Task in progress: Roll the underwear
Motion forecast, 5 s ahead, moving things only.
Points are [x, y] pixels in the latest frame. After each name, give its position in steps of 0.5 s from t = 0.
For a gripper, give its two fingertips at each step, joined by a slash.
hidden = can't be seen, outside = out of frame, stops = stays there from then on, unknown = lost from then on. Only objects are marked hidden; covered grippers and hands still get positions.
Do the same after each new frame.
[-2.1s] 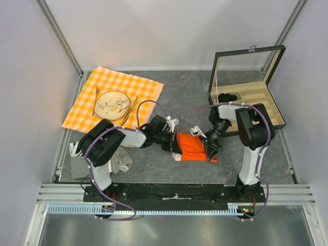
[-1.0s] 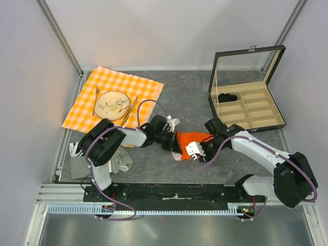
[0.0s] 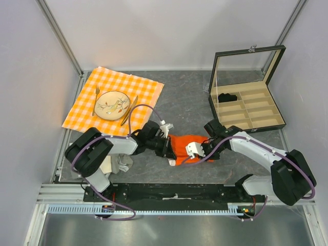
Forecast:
orange underwear with white waistband: [190, 149] [187, 151] [186, 146] [186, 140] [188, 151] [189, 156] [185, 146] [183, 140] [186, 146] [190, 153] [187, 155]
robot's left gripper: [176, 158]/[176, 158] [175, 162]/[175, 162] [176, 144]/[176, 144] [175, 143]/[175, 143] [175, 168]/[175, 168] [176, 167]/[176, 167] [178, 149]/[178, 149] [172, 138]/[172, 138] [173, 160]/[173, 160] [174, 164]/[175, 164] [189, 144]/[190, 145]
robot's right gripper: [204, 160]/[204, 160] [200, 157]/[200, 157] [200, 145]/[200, 145] [200, 147]/[200, 147] [204, 163]/[204, 163] [204, 164]/[204, 164] [200, 150]/[200, 150] [197, 142]/[197, 142] [201, 155]/[201, 155] [205, 162]/[205, 162] [205, 161]/[205, 161]

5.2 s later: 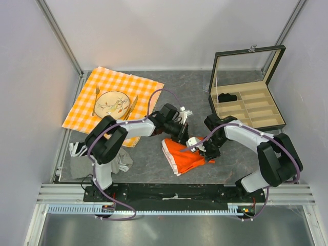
orange underwear with white waistband: [186, 156] [184, 153] [183, 148] [179, 146] [178, 145] [179, 145] [180, 145] [179, 144] [178, 142] [180, 138] [182, 135]
robot's left gripper: [191, 147]/[191, 147] [187, 153]/[187, 153] [186, 153]/[186, 153] [182, 151]/[184, 152] [176, 139]/[179, 140] [168, 137]/[172, 139] [170, 148]/[176, 152] [168, 143]/[168, 143] [162, 140]/[162, 140] [165, 133]/[165, 133] [166, 130]/[166, 130]
robot's right gripper: [205, 161]/[205, 161] [197, 147]/[197, 147] [194, 140]/[194, 140] [192, 138]/[192, 138] [192, 138]/[192, 138] [192, 138]/[192, 138] [191, 138]/[191, 138] [191, 138]/[191, 138] [191, 139]/[191, 138] [195, 140]/[196, 134] [200, 134]/[202, 130]

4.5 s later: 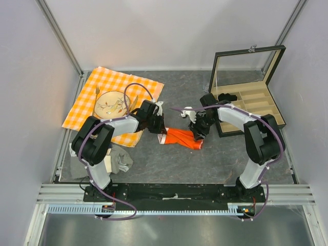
orange underwear with white waistband: [180, 138] [182, 135] [180, 134] [180, 132] [179, 130] [179, 128] [183, 126] [181, 140] stops
robot's left gripper: [165, 133]/[165, 133] [166, 130]/[166, 130] [165, 128]/[165, 128] [165, 125]/[166, 125] [164, 117]/[168, 118] [157, 110]/[166, 113] [156, 132]/[164, 133] [159, 137]/[167, 142] [157, 143]/[164, 149] [159, 145]/[166, 152] [165, 162]/[169, 173]
robot's right gripper: [195, 140]/[196, 134] [200, 134]/[202, 130] [195, 127]/[197, 121] [203, 144]/[196, 130] [199, 145]/[191, 137] [200, 143]/[192, 135] [197, 142]/[195, 139] [193, 161]/[190, 153] [197, 159]/[190, 148] [198, 162]/[192, 153] [193, 157]/[192, 156]

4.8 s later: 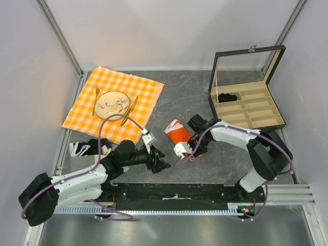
orange underwear with white waistband: [182, 139] [182, 146] [182, 149] [182, 149] [181, 149] [178, 148] [173, 147] [171, 146] [169, 146] [172, 147] [180, 150]
robot's left gripper: [165, 155]/[170, 165] [169, 166]/[172, 179] [183, 161]/[187, 175] [186, 159]/[190, 169] [189, 166]/[189, 166] [183, 163]/[183, 163] [178, 161]/[178, 161] [176, 160]/[176, 160] [174, 160]/[175, 160] [168, 159]/[170, 160] [168, 163]/[171, 170]
robot's right gripper: [194, 157]/[192, 154] [191, 163]/[190, 162] [192, 166]/[192, 165] [192, 166]/[191, 165] [193, 165]/[192, 162] [199, 141]/[198, 133] [190, 159]/[184, 145] [185, 166]/[177, 155] [179, 160]/[176, 155] [179, 158]/[179, 156] [187, 161]/[187, 160]

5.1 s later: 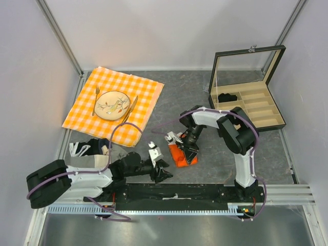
robot's left gripper: [170, 166]/[173, 175] [183, 164]/[186, 175] [186, 166]/[186, 166] [183, 162]/[183, 162] [181, 162]/[181, 162] [183, 162]/[183, 162] [183, 161]/[183, 161] [171, 153]/[176, 156] [154, 147]/[164, 155] [170, 159]/[176, 174] [179, 153]/[184, 168]
robot's right gripper: [188, 163]/[187, 162] [190, 167]/[190, 166] [190, 167]/[190, 166] [192, 152]/[191, 149] [196, 153]/[193, 146] [187, 160]/[183, 152] [188, 161]/[185, 154] [186, 158]/[185, 156] [185, 158]/[184, 156] [186, 161]/[185, 159] [187, 163]/[186, 161]

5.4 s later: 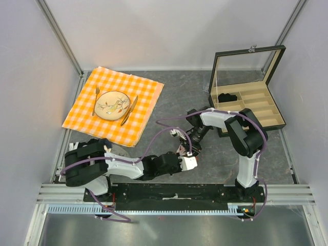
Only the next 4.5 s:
orange underwear with white waistband: [187, 156] [187, 150] [187, 147] stops
robot's left gripper: [183, 162]/[183, 162] [182, 156]/[182, 156] [185, 153]/[185, 153] [184, 151]/[185, 152] [173, 142]/[178, 145] [172, 144]/[178, 148] [174, 143]/[180, 147] [178, 144]/[181, 147] [168, 143]/[173, 149] [180, 147]/[182, 159]
robot's right gripper: [188, 162]/[188, 160] [195, 144]/[195, 138] [192, 161]/[188, 151] [191, 155]/[189, 148] [187, 150]/[186, 147] stops

